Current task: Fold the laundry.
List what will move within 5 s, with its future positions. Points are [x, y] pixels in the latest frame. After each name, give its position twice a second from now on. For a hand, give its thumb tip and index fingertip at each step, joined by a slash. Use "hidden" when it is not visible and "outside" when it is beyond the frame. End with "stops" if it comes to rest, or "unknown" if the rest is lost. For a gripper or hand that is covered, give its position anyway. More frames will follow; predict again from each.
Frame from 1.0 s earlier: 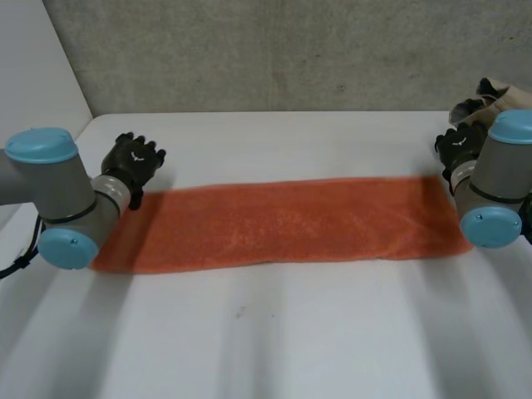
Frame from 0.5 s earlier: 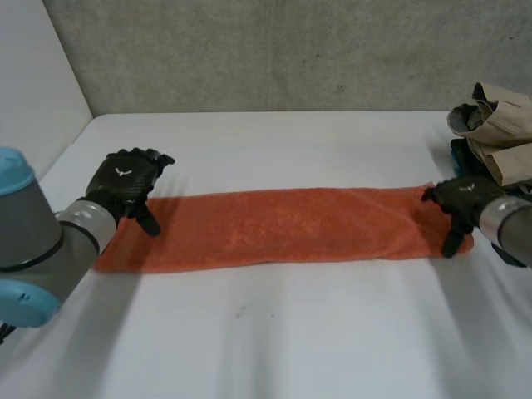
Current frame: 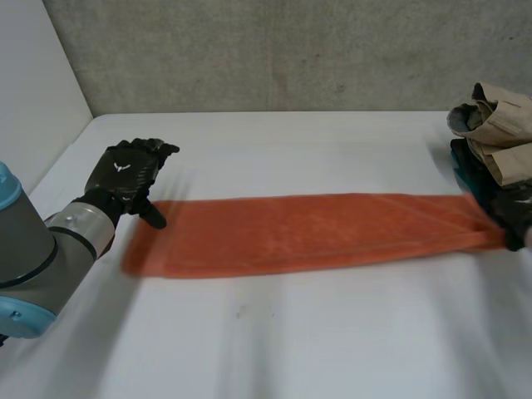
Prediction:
orange towel: [306, 233] [320, 237] [307, 242] [294, 248] [285, 251] [281, 252] [277, 253] [270, 254] [264, 248] [310, 167] [431, 38]
left robot hand: [161, 224]/[177, 150] [158, 217]/[174, 139] [171, 217]/[192, 138] [185, 217]/[210, 137] [201, 228]/[226, 150] [221, 257]/[239, 183] [241, 285]/[252, 216] [264, 214]/[309, 132] [281, 224]/[341, 140] [286, 198]/[350, 104] [296, 152]/[366, 39]
right robot hand: [513, 247]/[495, 215] [352, 175]/[317, 150] [350, 204]/[322, 161] [348, 233]/[328, 173] [341, 252]/[324, 184] [327, 257]/[304, 194] [313, 263]/[284, 204] [317, 302]/[281, 229] [301, 290]/[270, 232] [349, 182]/[327, 152] [453, 15]/[432, 2]

